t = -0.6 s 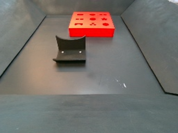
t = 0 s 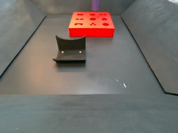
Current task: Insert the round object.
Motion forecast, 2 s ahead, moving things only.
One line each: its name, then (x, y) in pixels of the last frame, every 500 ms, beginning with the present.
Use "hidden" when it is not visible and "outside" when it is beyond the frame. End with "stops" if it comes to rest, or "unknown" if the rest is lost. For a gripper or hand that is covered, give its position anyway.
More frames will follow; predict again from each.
purple cylinder peg: (95, 5) (95, 8) (93, 9) stops

